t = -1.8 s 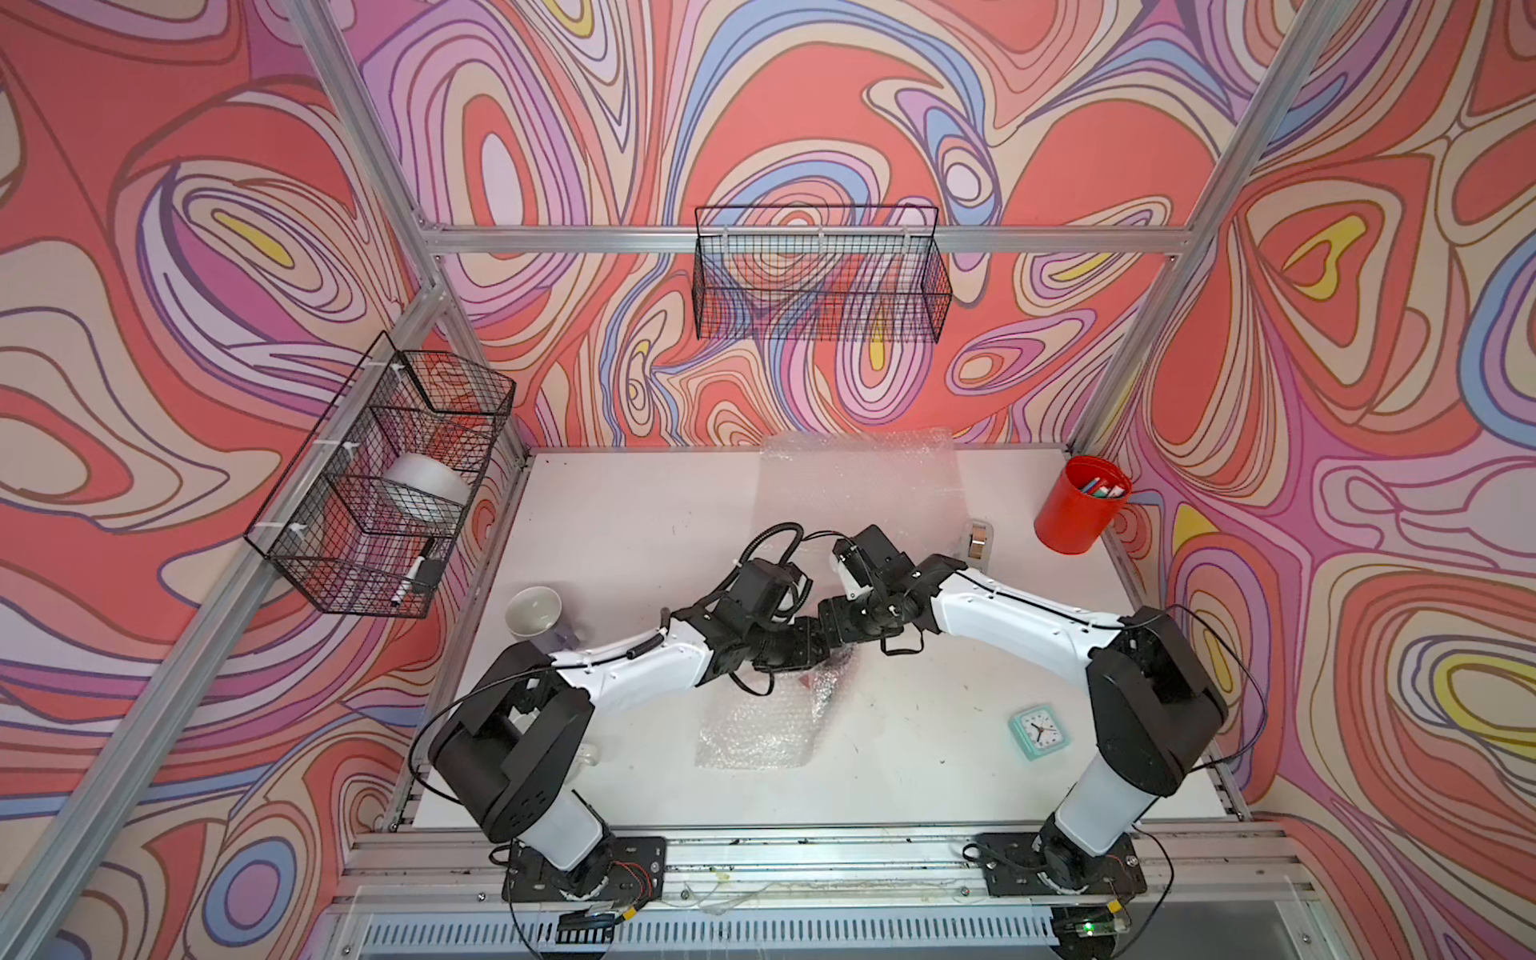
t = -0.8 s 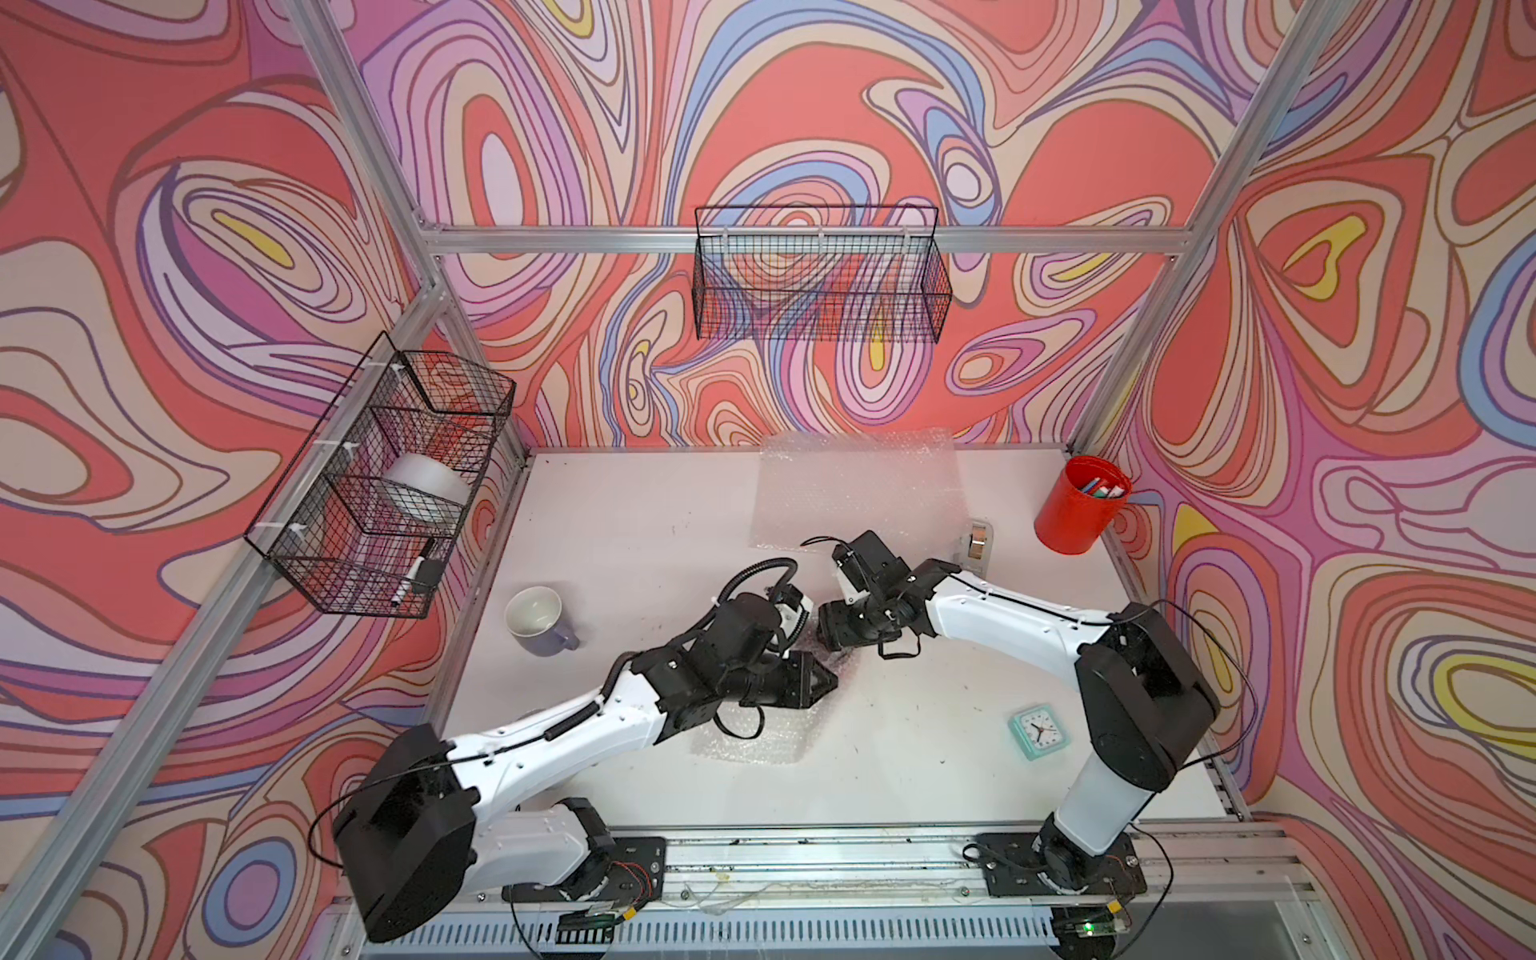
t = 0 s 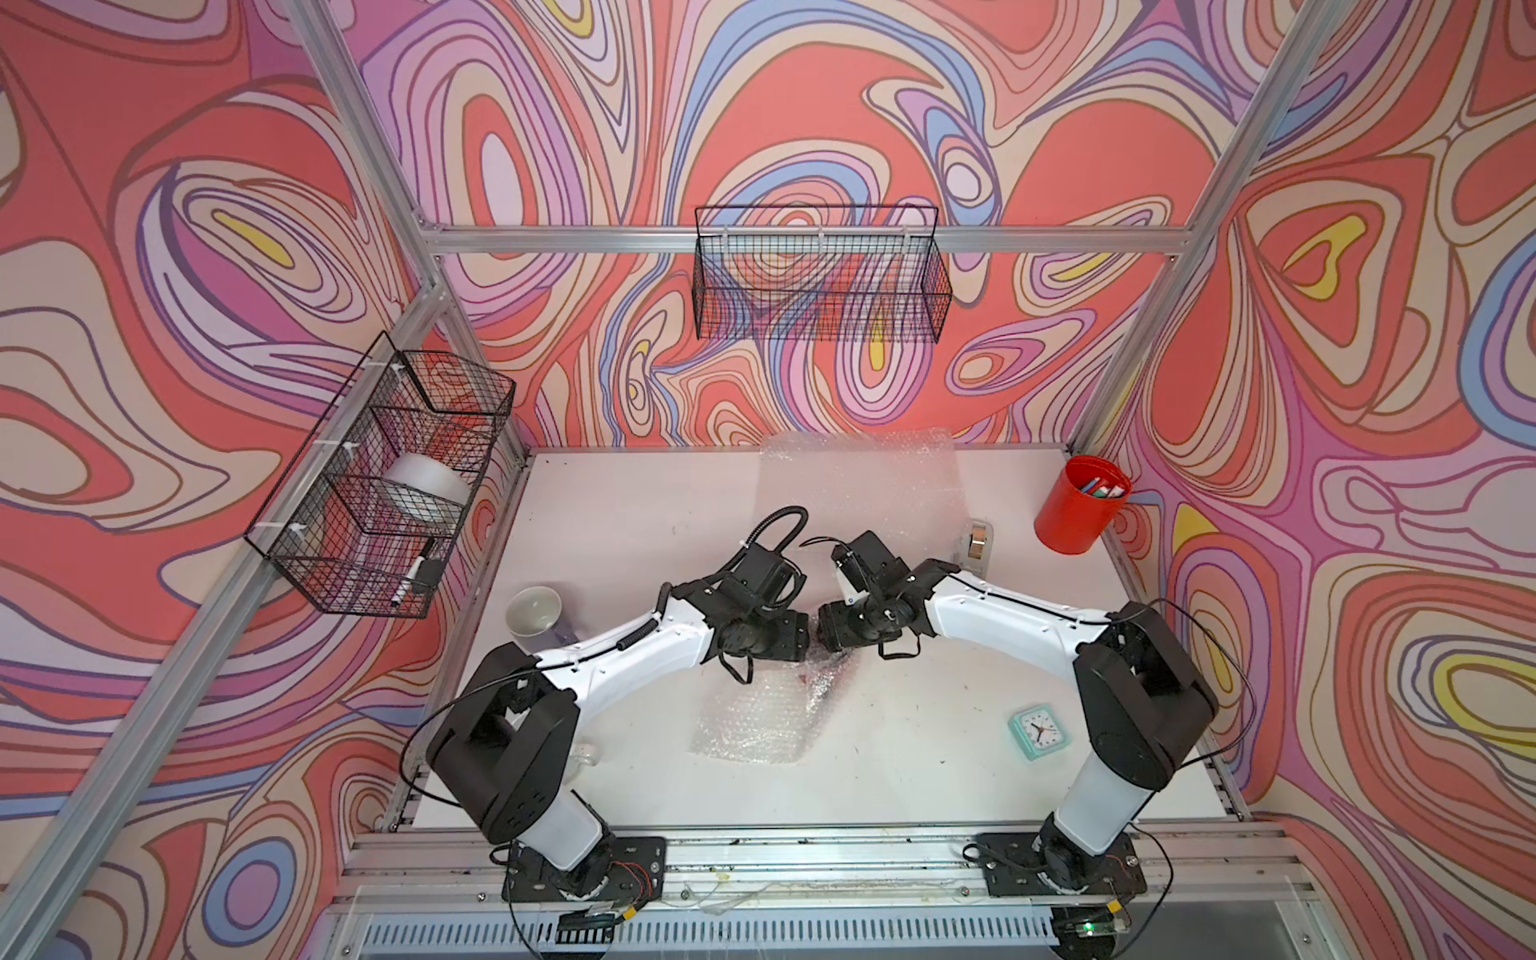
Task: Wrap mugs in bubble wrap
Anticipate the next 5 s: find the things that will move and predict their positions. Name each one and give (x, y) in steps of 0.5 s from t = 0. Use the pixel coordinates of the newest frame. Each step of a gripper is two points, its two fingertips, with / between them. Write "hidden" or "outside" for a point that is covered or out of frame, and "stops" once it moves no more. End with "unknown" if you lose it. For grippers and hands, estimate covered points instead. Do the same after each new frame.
robot's left gripper: (768, 640)/(808, 643) (778, 651)/(816, 651) (778, 655)/(816, 655) (776, 654)/(814, 654) (778, 667)/(806, 666) (789, 677)/(811, 677) (820, 693)/(841, 694) (780, 718)/(801, 719) (690, 692)/(722, 682) (709, 734)/(747, 726) (710, 754)/(745, 747)

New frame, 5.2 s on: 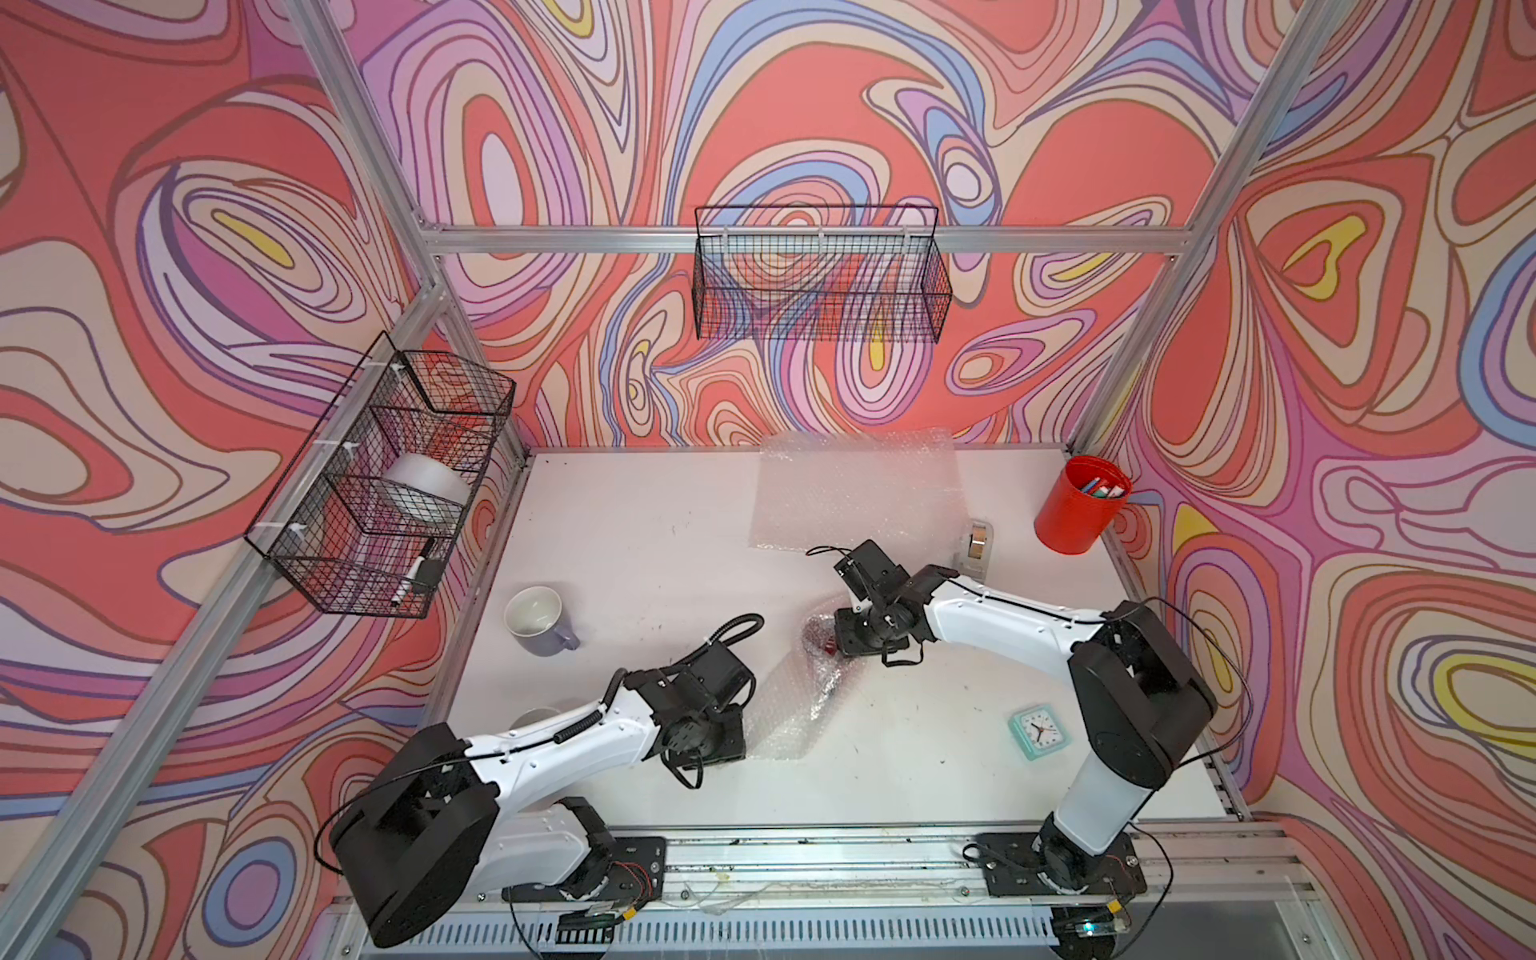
clear bubble wrap sheet: (790, 691) (796, 684) (810, 667) (819, 657) stops
robot's left gripper: (716, 753)/(742, 747) (734, 741)/(737, 740) (789, 687)/(789, 686) (821, 640)/(821, 640) (826, 632)/(826, 632) stops

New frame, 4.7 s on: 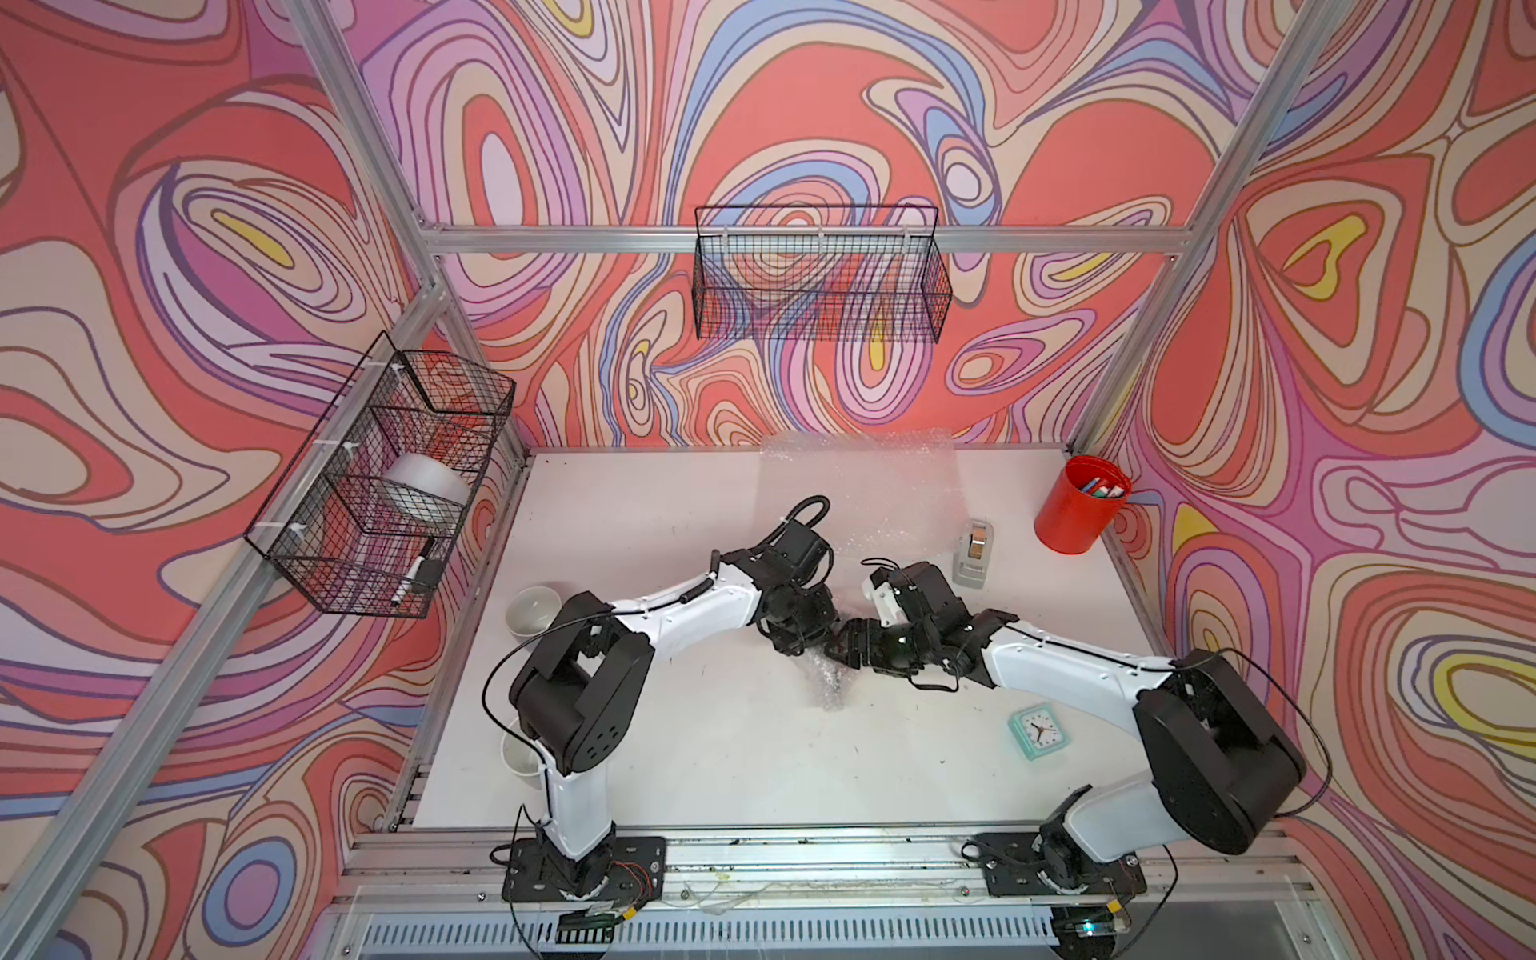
robot's left gripper: (831, 638)/(831, 638) (819, 630)/(836, 621) (775, 594)/(808, 588) (764, 622)/(803, 624) (772, 636)/(809, 639) (778, 640)/(814, 641) stops
robot's right gripper: (826, 653)/(857, 660) (822, 647)/(852, 654) (823, 645)/(853, 651) (821, 643)/(852, 649) (821, 643)/(851, 648) (835, 640)/(869, 639) (829, 672)/(847, 668) (827, 673)/(835, 672) (832, 672)/(833, 672) (843, 666)/(844, 666) (869, 669)/(870, 669)

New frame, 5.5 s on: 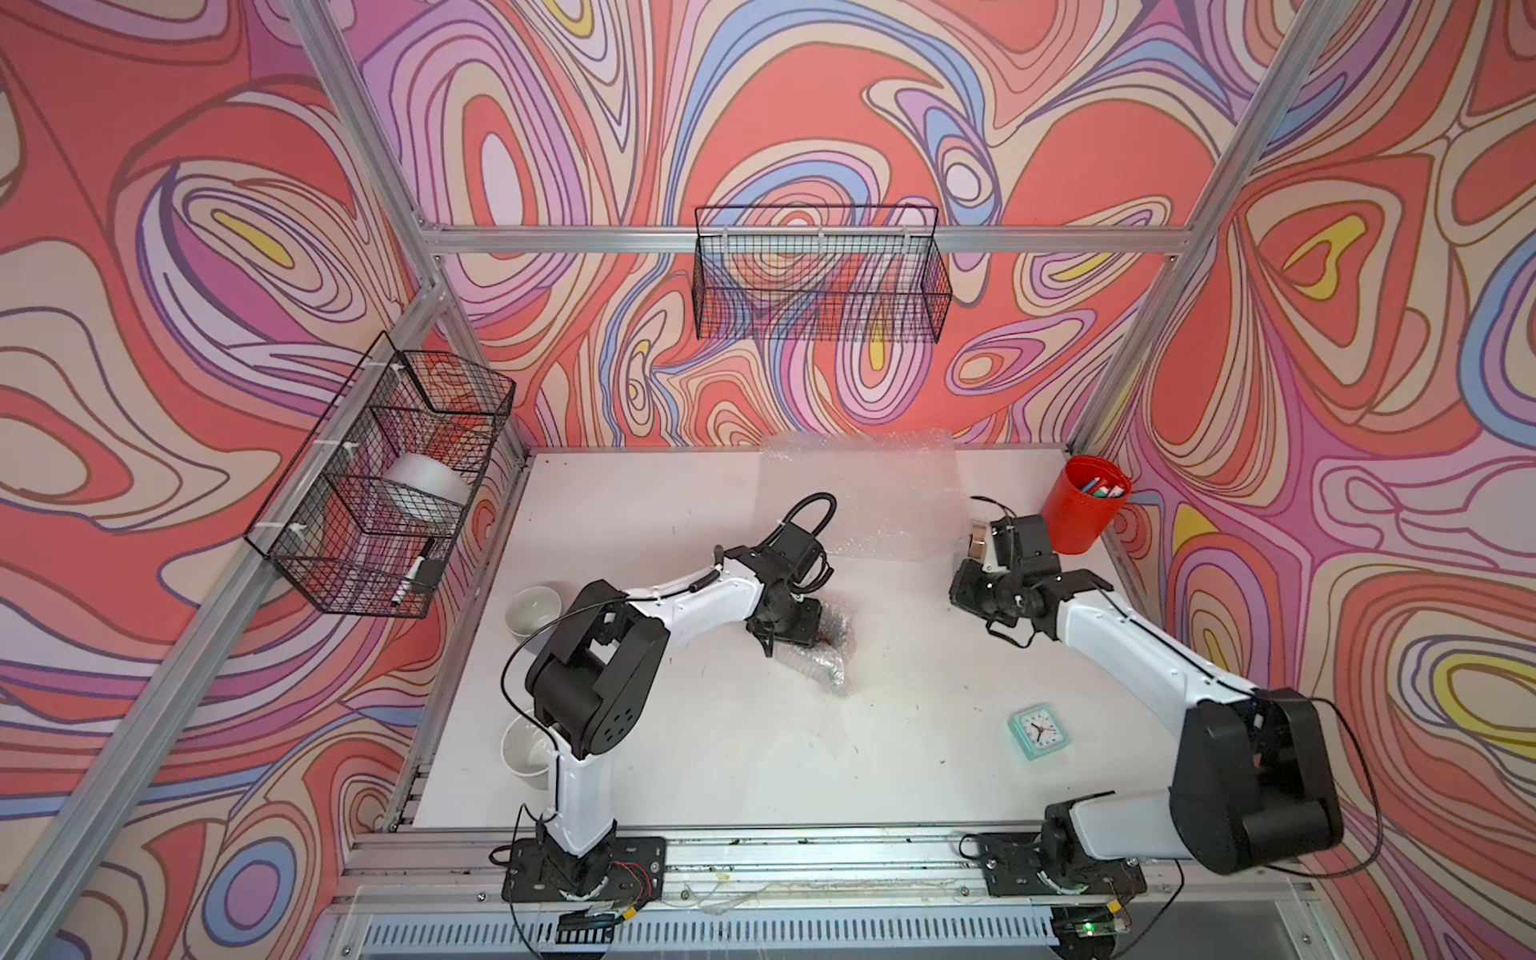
robot's right gripper: (952, 589)/(961, 593) (983, 540)/(987, 543) (976, 551)/(984, 557) (973, 546)/(981, 554) (969, 551)/(977, 560) (969, 551)/(974, 559) (971, 555)/(972, 557) (971, 555)/(971, 556) (974, 549)/(974, 549) (968, 575)/(968, 576) (969, 607)/(969, 607)

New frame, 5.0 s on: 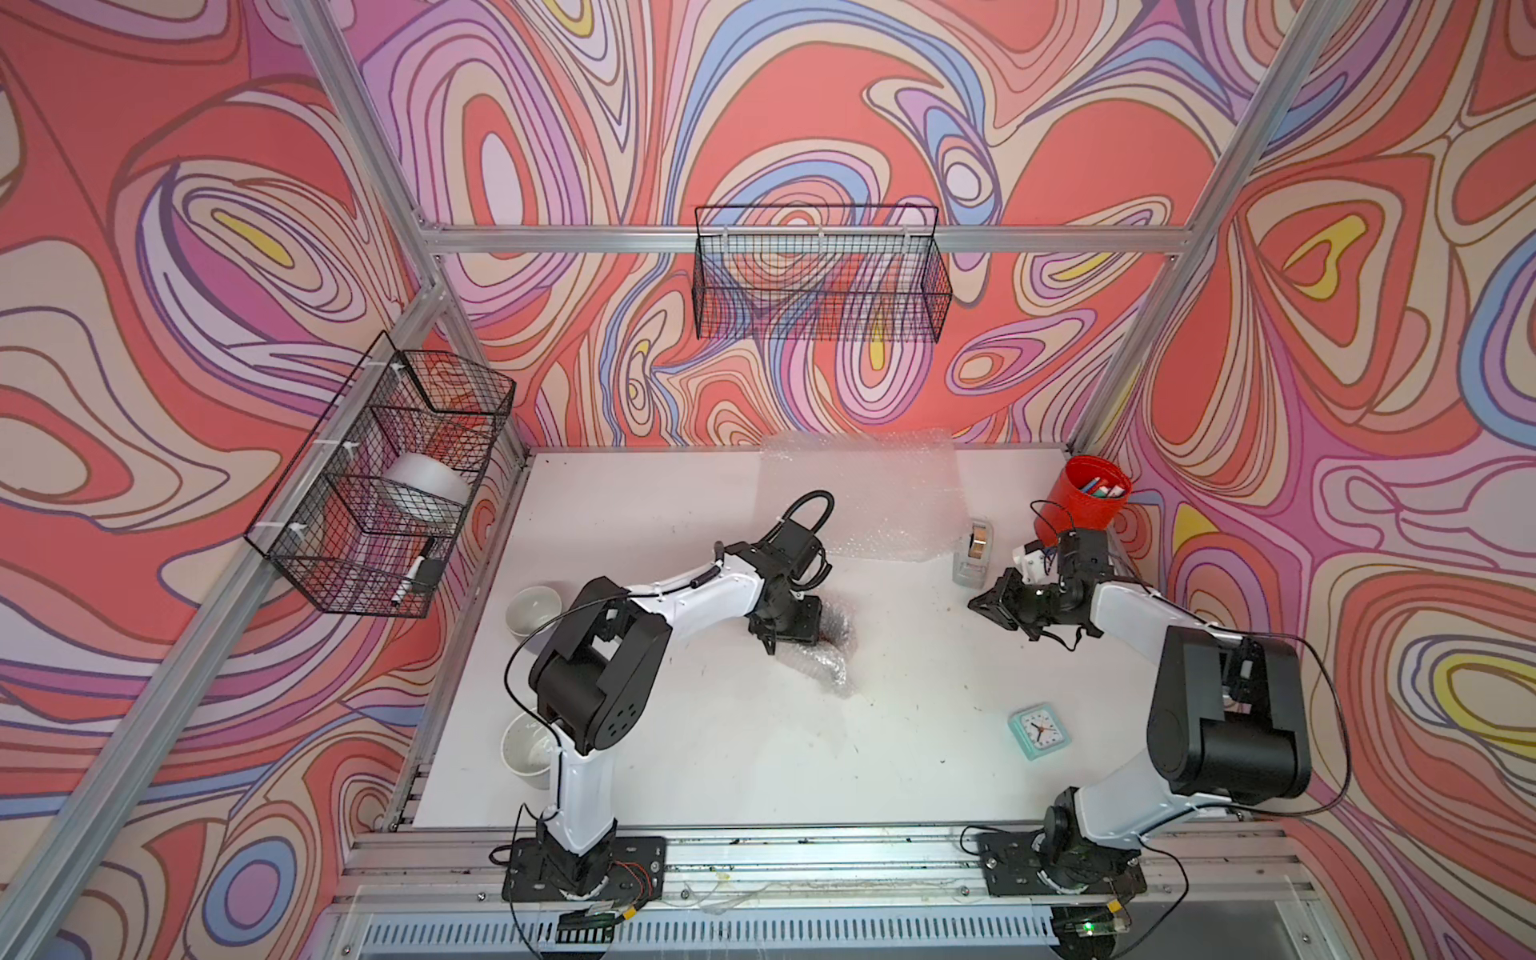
robot's right gripper: (969, 607)/(969, 607) (976, 620)/(976, 620) (981, 631)/(982, 631) (902, 591)/(902, 591) (830, 607)/(831, 607) (831, 630)/(831, 630) (826, 646)/(826, 647) (830, 643)/(831, 643) (823, 637)/(835, 638) (820, 619)/(840, 621) (825, 603)/(827, 603)

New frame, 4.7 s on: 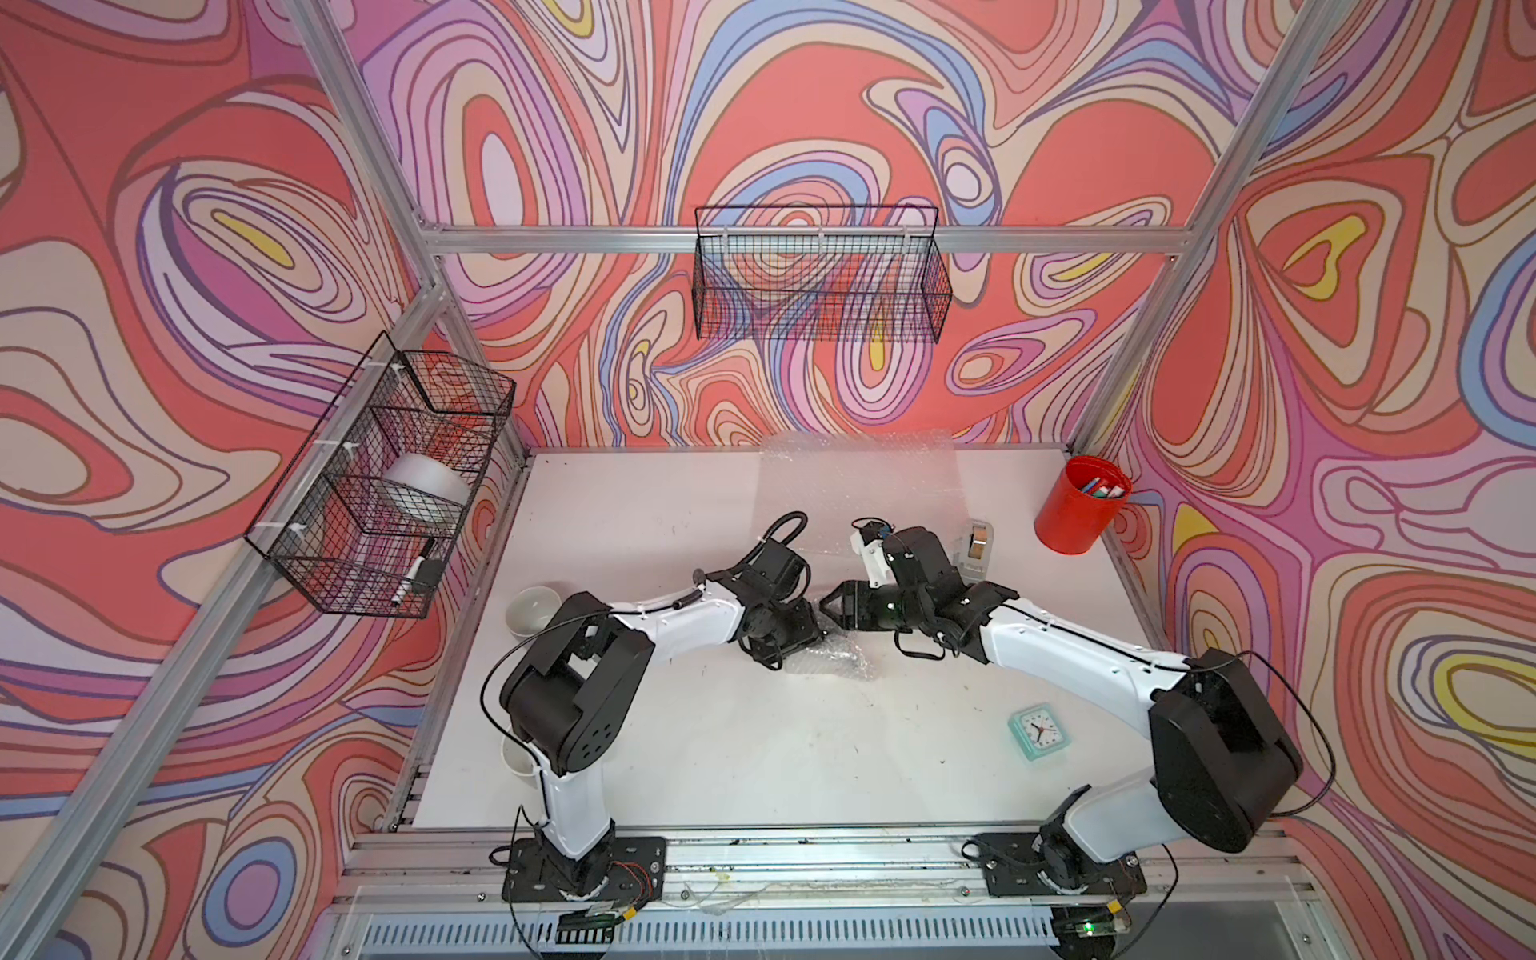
robot's right gripper: (821, 605)/(841, 606) (824, 616)/(824, 616) (824, 623)/(824, 623) (814, 596)/(815, 596) (815, 584)/(815, 584) (823, 581)/(823, 581) (840, 612)/(840, 612) (831, 637)/(831, 637) (830, 637)/(831, 637) (833, 654)/(834, 654) (839, 664)/(839, 664)

